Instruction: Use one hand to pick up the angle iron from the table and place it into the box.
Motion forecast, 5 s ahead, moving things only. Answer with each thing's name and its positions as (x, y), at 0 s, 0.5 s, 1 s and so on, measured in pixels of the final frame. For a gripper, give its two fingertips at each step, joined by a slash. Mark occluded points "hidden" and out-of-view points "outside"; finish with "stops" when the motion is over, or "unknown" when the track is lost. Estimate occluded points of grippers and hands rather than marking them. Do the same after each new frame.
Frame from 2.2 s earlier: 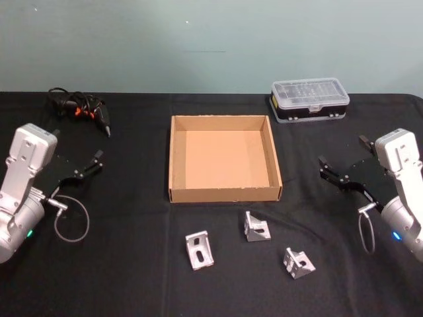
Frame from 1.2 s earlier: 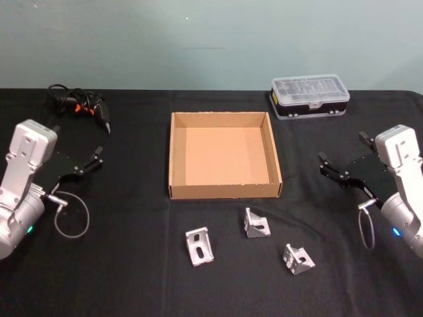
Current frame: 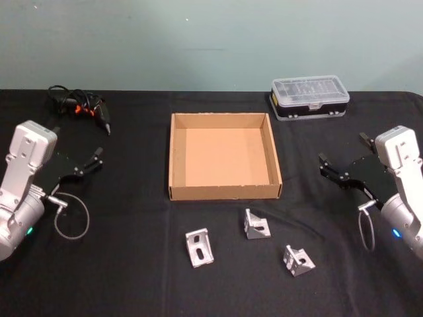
robot's right gripper: (323, 157)/(361, 137) (328, 152)/(367, 132) (334, 141)/(373, 119) (321, 157)/(352, 130) (304, 199)/(328, 176) (291, 251)/(314, 225) (288, 264)/(311, 239) (282, 270)/(305, 244) (278, 272)/(298, 247) (283, 264)/(293, 252) (290, 261)/(292, 258)

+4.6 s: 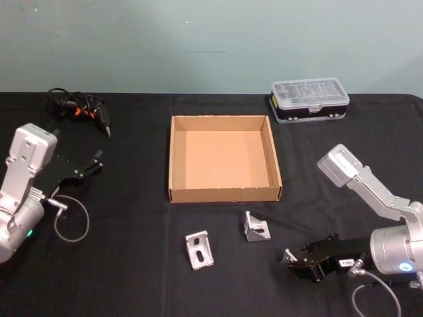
silver angle bracket: (295, 264) (295, 264) (291, 221) (270, 190) (250, 159) (234, 158) (235, 166) (243, 166) (251, 166) (251, 168) (252, 170)
robot's right gripper: (284, 264)/(293, 253) (290, 261)/(292, 258) (288, 224)/(290, 221) (270, 161)/(272, 159) (245, 158)/(248, 156) (229, 158)/(231, 155) (230, 163)/(232, 160) (236, 160)/(238, 157) (245, 161)/(247, 159) (242, 162)/(254, 150) (241, 155)/(265, 131)

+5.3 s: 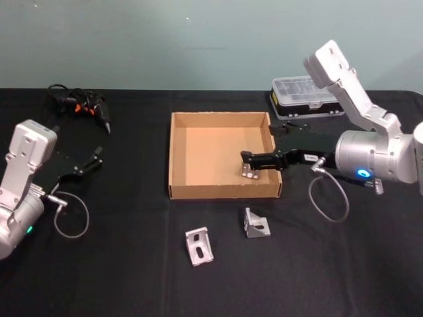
robot's right gripper: (246, 158)/(272, 131) (248, 195)/(274, 169) (249, 224)/(275, 198) (245, 229)/(269, 203) (241, 237)/(263, 208) (254, 241)/(271, 209) (263, 249)/(271, 211) (269, 253)/(269, 212) (266, 251)/(264, 210) (257, 243)/(256, 203) (250, 244)/(248, 205)

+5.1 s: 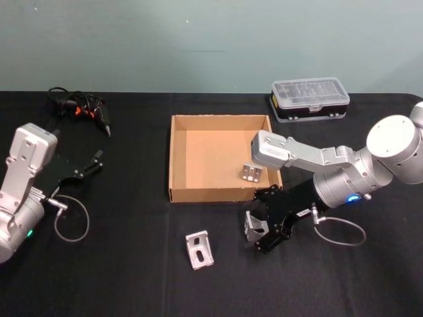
silver angle bracket: (256, 226) (255, 225) (254, 220) (244, 204) (229, 181) (213, 158) (210, 160) (211, 167) (211, 173) stops
robot's right gripper: (250, 244)/(248, 205) (249, 240)/(248, 207) (247, 230)/(247, 211) (238, 200)/(241, 181) (216, 163)/(221, 146) (200, 161)/(206, 145) (201, 167)/(206, 152) (203, 172)/(211, 148) (210, 163)/(224, 128) (216, 159)/(230, 122) (217, 209)/(218, 168)

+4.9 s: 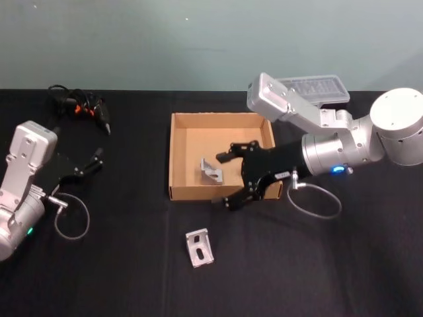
silver angle bracket: (199, 248) (199, 248) (199, 248) (199, 248) (199, 248) (199, 248) (199, 248) (200, 249) (197, 217) (208, 177) (223, 136)
robot's right gripper: (216, 200)/(220, 159) (212, 239)/(209, 197) (204, 250)/(199, 209) (202, 257)/(197, 217) (203, 257)/(198, 218) (200, 254)/(196, 220) (198, 244)/(197, 229) (200, 238)/(199, 234) (197, 212)/(197, 208) (217, 150)/(218, 146) (234, 118)/(236, 116)

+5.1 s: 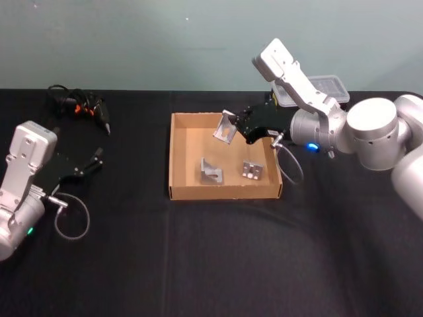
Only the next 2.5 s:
silver angle bracket: (226, 127) (225, 135) (224, 143) (223, 151) stops
robot's right gripper: (233, 118)/(235, 116) (229, 129)/(231, 127) (227, 136)/(230, 132) (222, 134)/(236, 117) (225, 113)/(253, 84) (254, 113)/(287, 84)

